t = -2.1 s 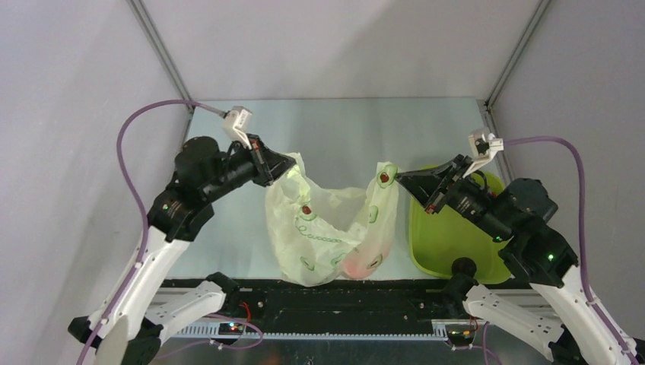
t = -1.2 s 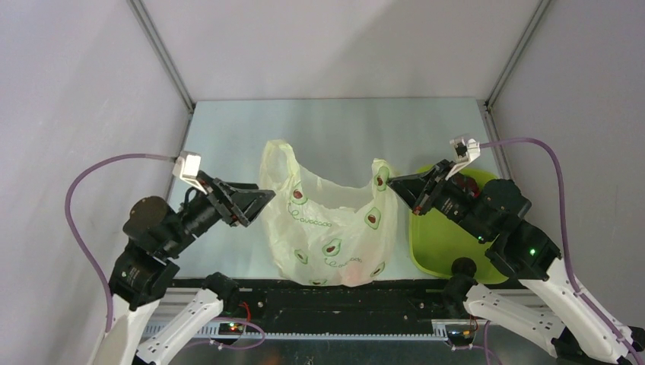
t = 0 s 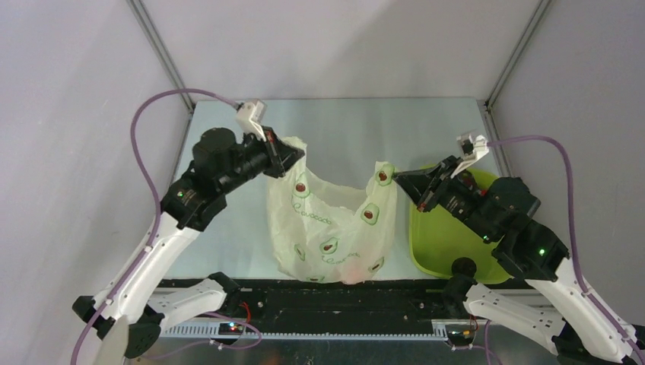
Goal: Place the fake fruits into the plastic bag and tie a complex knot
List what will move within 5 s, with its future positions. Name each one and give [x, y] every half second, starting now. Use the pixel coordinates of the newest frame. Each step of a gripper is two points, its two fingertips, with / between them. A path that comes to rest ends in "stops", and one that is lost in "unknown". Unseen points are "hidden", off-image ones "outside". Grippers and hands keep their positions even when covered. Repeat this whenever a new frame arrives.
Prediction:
pale green avocado-print plastic bag: [330, 222] [356, 192] [364, 198] [360, 202] [358, 200] [358, 199] [359, 198] [360, 198] [363, 203] [367, 207] [370, 211]
robot's left gripper: [303, 152]/[303, 152] [305, 148]/[305, 148] [309, 171]/[309, 171] [299, 180]/[301, 184] [278, 167]/[296, 194] [290, 166]/[305, 188] [292, 170]/[305, 191] [293, 172]/[306, 193] [296, 157]/[310, 187] [330, 165]/[331, 197] [346, 186]/[345, 199]
robot's right gripper: [394, 173]/[394, 173] [427, 152]/[427, 152] [425, 174]/[447, 168] [409, 175]/[435, 150] [328, 192]/[347, 160] [312, 162]/[330, 133] [306, 169]/[316, 145] [309, 164]/[314, 152] [314, 167]/[314, 167] [322, 174]/[322, 174] [321, 175]/[321, 175]

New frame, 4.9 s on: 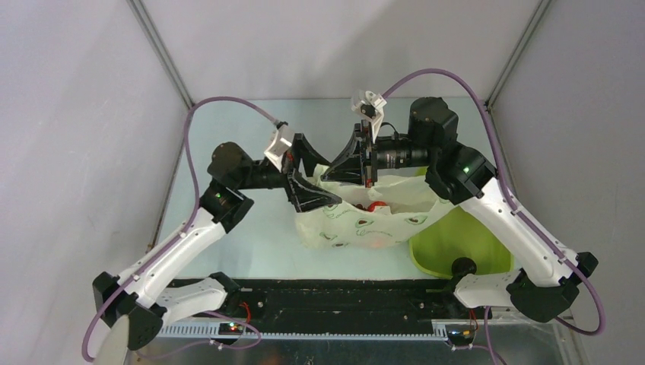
pale green avocado-print plastic bag: [370, 210] [373, 214] [367, 208] [360, 209] [353, 211] [353, 211] [354, 212] [345, 216] [335, 221] stops
robot's left gripper: [343, 173]/[341, 199] [345, 204]/[345, 204] [338, 194]/[338, 194] [326, 192]/[326, 192] [324, 196]/[324, 196] [325, 198]/[325, 198] [325, 198]/[325, 198] [329, 192]/[329, 192] [334, 198]/[334, 198] [337, 192]/[340, 199] [339, 191]/[343, 199]
robot's right gripper: [322, 176]/[322, 176] [321, 171]/[321, 171] [333, 169]/[348, 142] [408, 147]/[434, 128] [401, 183]/[418, 158] [395, 181]/[408, 154] [388, 172]/[388, 172] [354, 193]/[354, 193] [341, 196]/[341, 196] [339, 198]/[339, 198] [337, 202]/[337, 202]

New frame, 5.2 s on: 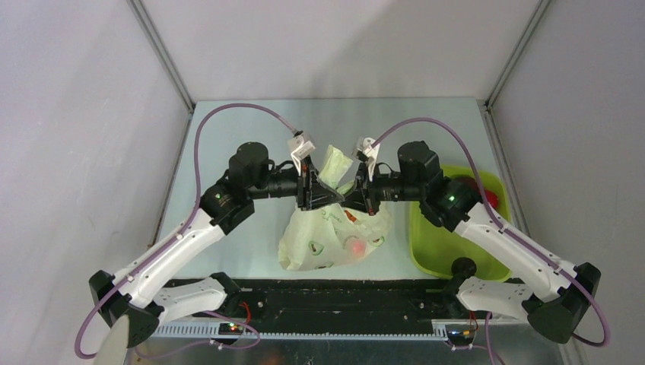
pale green avocado-print plastic bag: [334, 223] [333, 224] [333, 225] [333, 226] [331, 230] [331, 231] [331, 233] [328, 233] [326, 234] stops
robot's left gripper: [340, 192]/[343, 198] [341, 202]/[341, 202] [342, 202]/[342, 202] [341, 205]/[341, 205] [326, 192]/[332, 213] [316, 192]/[323, 215] [307, 198]/[312, 221] [319, 208]/[319, 208] [321, 211]/[321, 211] [321, 217]/[321, 217] [316, 214]/[323, 232]
robot's right gripper: [337, 202]/[337, 202] [343, 209]/[348, 192] [359, 220]/[363, 193] [356, 211]/[356, 209] [359, 208]/[359, 208] [361, 205]/[361, 205] [361, 205]/[361, 205] [359, 208]/[359, 208] [348, 213]/[348, 213] [338, 212]/[338, 212] [334, 208]/[334, 208]

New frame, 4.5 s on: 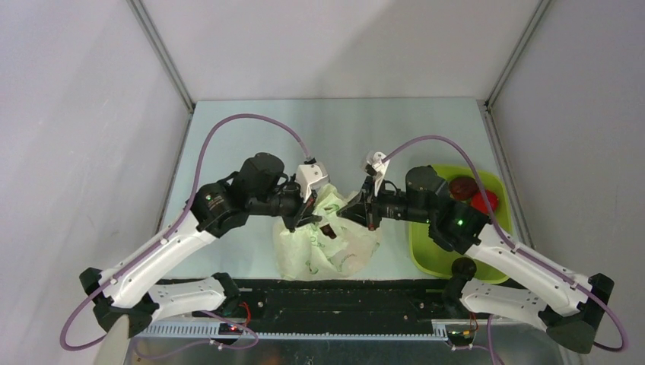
robot's left gripper: [321, 218]/[321, 218] [316, 213]/[324, 233] [318, 212]/[326, 231] [321, 222]/[321, 222] [325, 224]/[325, 224] [326, 226]/[326, 226] [322, 223]/[322, 225] [322, 220]/[322, 220] [321, 219]/[321, 219] [317, 226]/[317, 226] [310, 233]/[313, 237]
robot's right gripper: [338, 211]/[338, 211] [333, 208]/[333, 208] [328, 218]/[328, 218] [333, 228]/[337, 215] [333, 216]/[339, 191] [321, 205]/[322, 196] [327, 198]/[327, 198] [335, 200]/[335, 200] [330, 226]/[330, 226] [313, 237]/[313, 237] [314, 237]/[314, 237]

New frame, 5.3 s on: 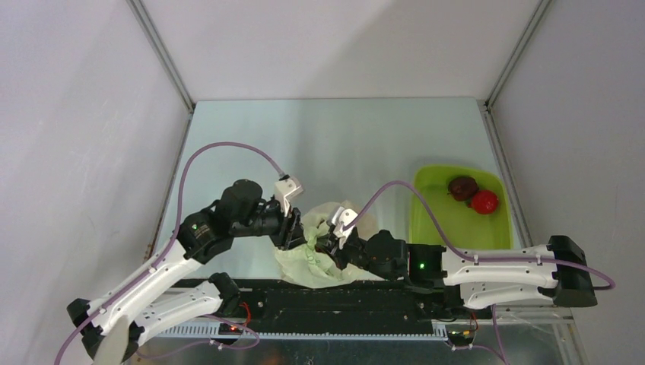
robot's left gripper: [307, 230]/[313, 239] [306, 234]/[312, 245] [307, 236]/[314, 250] [311, 228]/[318, 236] [317, 233]/[317, 233] [316, 227]/[316, 227] [319, 227]/[319, 227] [319, 229]/[319, 229] [319, 231]/[319, 231] [321, 230]/[321, 230] [322, 220]/[322, 220]
robot's right gripper: [314, 238]/[314, 238] [315, 237]/[315, 237] [316, 236]/[316, 236] [315, 239]/[315, 239] [316, 241]/[316, 241] [328, 250]/[347, 217] [329, 242]/[344, 207] [320, 241]/[332, 208] [320, 237]/[330, 209] [325, 219]/[325, 219] [334, 216]/[334, 216]

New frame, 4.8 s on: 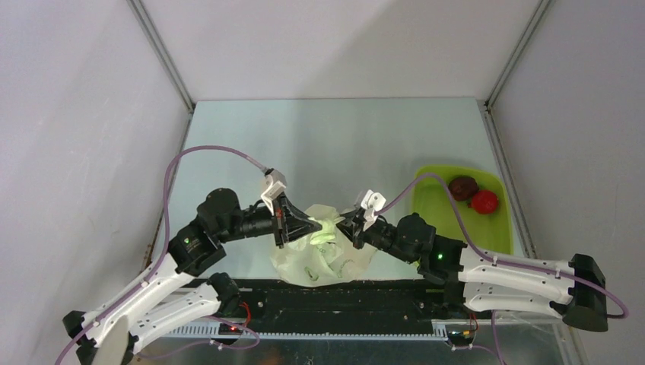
pale green avocado-print plastic bag: [321, 247] [322, 245] [322, 244] [322, 244] [322, 244] [322, 243] [322, 243] [320, 240] [321, 234] [329, 237] [337, 245]
robot's left gripper: [321, 225]/[321, 225] [320, 216]/[320, 216] [318, 219]/[318, 219] [315, 220]/[315, 220] [316, 223]/[316, 223] [316, 227]/[316, 227] [317, 230]/[317, 230] [298, 215]/[317, 246] [268, 206]/[287, 235] [304, 214]/[323, 244] [345, 245]/[356, 271]
robot's right gripper: [330, 216]/[330, 216] [340, 216]/[352, 206] [339, 225]/[348, 227] [312, 223]/[320, 232] [306, 213]/[314, 224] [305, 215]/[311, 222] [309, 216]/[312, 219] [312, 213]/[312, 213] [320, 201]/[320, 201] [329, 203]/[329, 203] [334, 209]/[334, 209]

